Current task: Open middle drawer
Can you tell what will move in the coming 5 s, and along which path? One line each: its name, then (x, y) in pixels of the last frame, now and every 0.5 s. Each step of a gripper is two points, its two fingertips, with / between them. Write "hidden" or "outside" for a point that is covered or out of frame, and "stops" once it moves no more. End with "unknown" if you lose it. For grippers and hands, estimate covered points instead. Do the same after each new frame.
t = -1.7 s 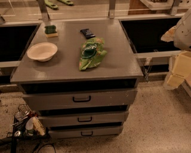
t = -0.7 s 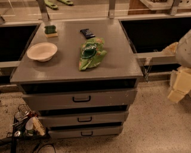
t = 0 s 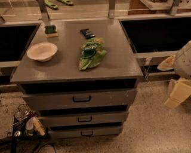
robot gripper: (158, 68)/(166, 106) (157, 75)/(163, 101) (157, 82)/(160, 95) (154, 93)/(156, 97) (148, 107)/(149, 110) (140, 118)/(142, 122) (133, 128)/(135, 131) (132, 126)/(134, 129) (132, 120)/(133, 123) (131, 115)/(132, 118) (132, 115)/(133, 118)

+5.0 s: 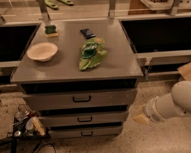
robot gripper: (132, 115)/(133, 118) (124, 115)/(125, 118) (117, 115)/(117, 118) (118, 115)/(118, 117) (118, 112)/(119, 114) (118, 112)/(119, 114) (116, 113)/(117, 116) (114, 115)/(114, 117) (112, 116)/(113, 118) (110, 117)/(111, 119) (108, 117)/(109, 120)

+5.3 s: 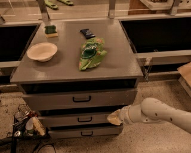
robot gripper: (107, 117)/(108, 119) (106, 115)/(107, 117) (106, 114)/(106, 116) (105, 113)/(106, 115) (105, 113)/(106, 115) (111, 108)/(101, 124) (113, 106)/(99, 127) (113, 106)/(98, 127) (112, 106)/(97, 128) (111, 107)/(96, 128) (110, 108)/(94, 129)

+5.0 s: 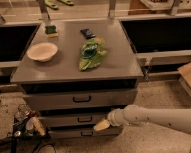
grey drawer with black handle: (84, 119) (84, 119) (84, 119) (84, 119) (84, 120) (84, 120) (84, 121) (84, 122) (84, 123) stops
robot gripper: (110, 108)/(94, 129) (109, 107)/(93, 128) (108, 107)/(92, 128) (107, 108)/(92, 131) (107, 109)/(92, 132) (108, 110)/(92, 133) (108, 111)/(93, 134) (108, 116)/(95, 141) (109, 123)/(98, 148) (111, 125)/(100, 152) (113, 123)/(101, 151)

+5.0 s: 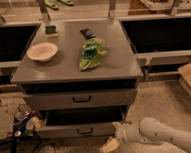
robot gripper: (113, 123)/(101, 151) (113, 119)/(99, 146) (112, 118)/(98, 144) (106, 115)/(94, 140) (104, 115)/(92, 140) (103, 116)/(91, 141) (102, 118)/(91, 143) (103, 123)/(94, 147) (103, 127)/(97, 151) (104, 128)/(98, 152) (105, 126)/(97, 152)

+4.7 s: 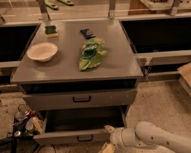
robot gripper: (105, 127)/(97, 152) (105, 125)/(96, 152) (104, 125)/(95, 152) (103, 124)/(94, 152) (102, 125)/(93, 152) (103, 126)/(93, 152) (103, 129)/(95, 152) (103, 132)/(97, 152) (103, 132)/(97, 152) (104, 131)/(98, 152) (105, 129)/(98, 152)

